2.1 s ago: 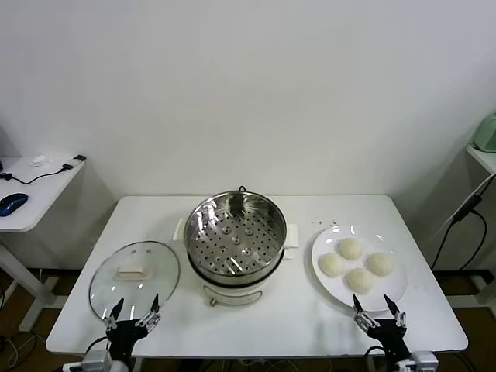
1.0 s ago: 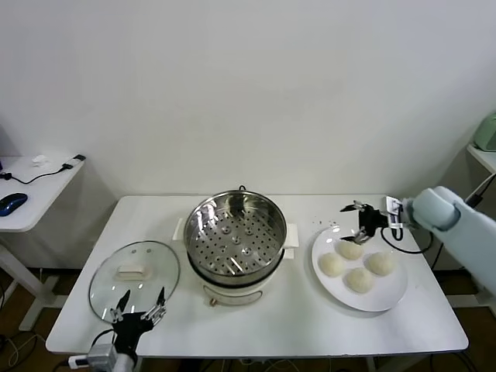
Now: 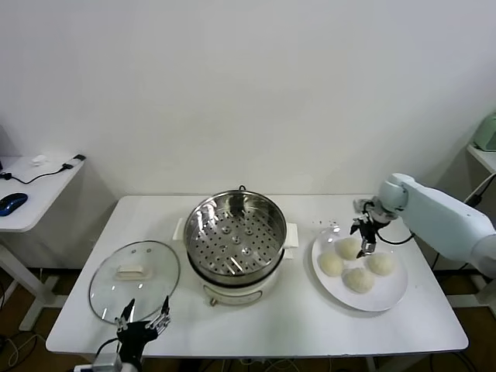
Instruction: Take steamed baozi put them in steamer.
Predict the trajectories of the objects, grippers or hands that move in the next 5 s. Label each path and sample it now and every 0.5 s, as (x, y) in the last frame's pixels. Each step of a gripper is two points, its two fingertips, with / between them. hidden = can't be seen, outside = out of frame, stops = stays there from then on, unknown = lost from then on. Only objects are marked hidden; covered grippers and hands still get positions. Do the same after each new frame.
white baozi: (350, 249) (350, 248) (336, 214) (293, 196) (247, 202) (239, 215) (237, 218) stops
robot's left gripper: (134, 299)/(167, 296) (136, 301)/(169, 298) (138, 300)/(171, 297) (143, 296)/(176, 295) (146, 296)/(179, 296) (149, 296)/(182, 297) (148, 296)/(181, 296) (148, 295)/(182, 295) (143, 290)/(177, 290) (142, 293)/(175, 292) (141, 295)/(174, 294)
robot's right gripper: (353, 236)/(358, 260) (352, 241)/(356, 257) (335, 195)/(342, 212) (257, 185)/(275, 198) (236, 202)/(256, 207) (230, 212)/(249, 216) (227, 211)/(253, 216) (264, 181)/(290, 197) (333, 216)/(348, 242) (345, 245)/(352, 273) (338, 250)/(341, 276)

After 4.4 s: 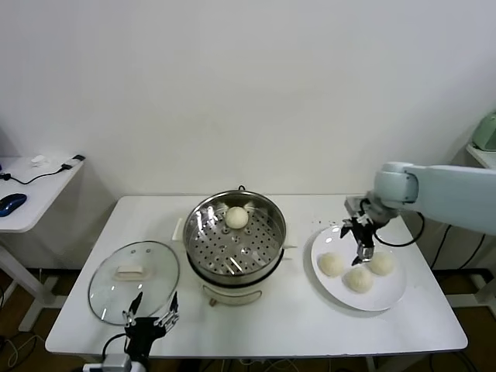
white baozi: (332, 264) (331, 264) (330, 264) (315, 255) (278, 235) (241, 215) (217, 231) (211, 239) stops
robot's right gripper: (345, 243)/(354, 270) (339, 249)/(343, 275) (332, 253)/(335, 274) (334, 245)/(337, 262) (306, 187)/(309, 206) (238, 202)/(241, 222) (215, 225)/(217, 244) (210, 224)/(213, 251) (248, 200)/(256, 227) (347, 224)/(358, 253) (365, 258)/(373, 287)

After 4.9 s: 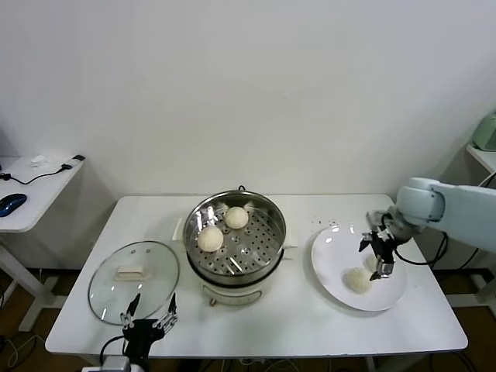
white baozi: (360, 280) (359, 275) (358, 270) (327, 253) (277, 226) (248, 251) (234, 262) stops
robot's right gripper: (364, 255)/(373, 284) (362, 266)/(368, 294) (359, 265)/(364, 288) (332, 207)/(343, 229) (259, 221)/(284, 236) (228, 255)/(255, 261) (219, 258)/(249, 264) (239, 219)/(269, 231) (347, 199)/(366, 223) (386, 237)/(398, 263) (384, 249)/(390, 275)

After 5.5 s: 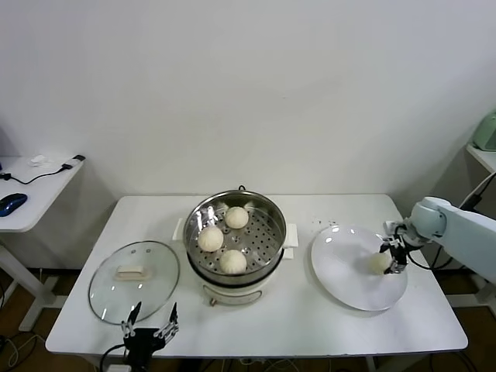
white baozi: (381, 263) (360, 221) (301, 221) (264, 230) (262, 239) stops
robot's left gripper: (141, 302)/(175, 302) (144, 299)/(178, 300) (145, 296)/(179, 297) (145, 298)/(179, 298) (144, 298)/(178, 298) (144, 298)/(179, 298) (139, 286)/(174, 287) (130, 269)/(166, 270) (103, 261)/(141, 266) (106, 266)/(128, 280) (116, 265)/(128, 281)
robot's right gripper: (383, 253)/(387, 274) (355, 206)/(358, 225) (283, 197)/(286, 219) (269, 222)/(271, 243) (262, 226)/(265, 253) (254, 196)/(255, 224) (286, 138)/(269, 162) (346, 168)/(320, 180) (373, 246)/(345, 250) (382, 264)/(352, 264) (386, 266)/(356, 265)

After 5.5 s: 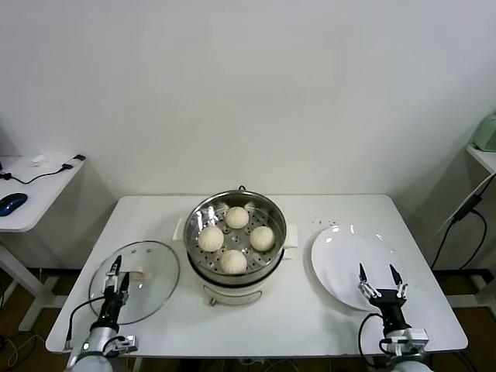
glass lid with white handle: (134, 282) (134, 282) (130, 282) (109, 261) (134, 236) (190, 233) (227, 233) (236, 235) stops
robot's left gripper: (120, 256)/(128, 272) (124, 258)/(129, 268) (125, 262)/(126, 264) (101, 243)/(102, 244) (116, 210)/(117, 212) (178, 205)/(179, 207) (220, 204)/(221, 206) (230, 209)/(231, 211) (231, 208)/(231, 209) (233, 206)/(234, 212) (224, 197)/(231, 217)
robot's right gripper: (389, 267)/(359, 266) (386, 266)/(356, 265) (386, 267)/(355, 266) (390, 265)/(359, 264) (390, 269)/(359, 269) (388, 271)/(356, 272) (392, 274)/(360, 274) (399, 277)/(366, 276) stops

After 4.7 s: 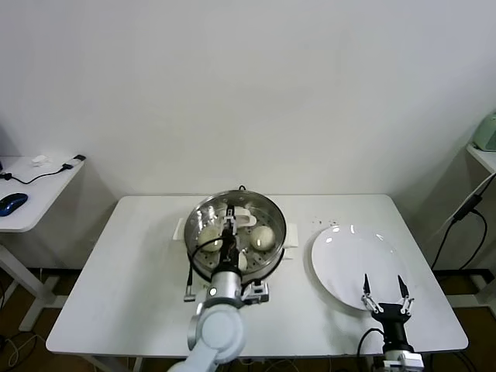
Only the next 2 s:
robot's left gripper: (232, 203)/(235, 214) (212, 192)/(227, 214) (127, 204)/(162, 216) (115, 250)/(147, 251) (120, 263)/(151, 263)
robot's right gripper: (397, 278)/(364, 276) (394, 278)/(361, 277) (391, 278)/(358, 277) (387, 280)/(355, 280) (385, 283)/(354, 282)

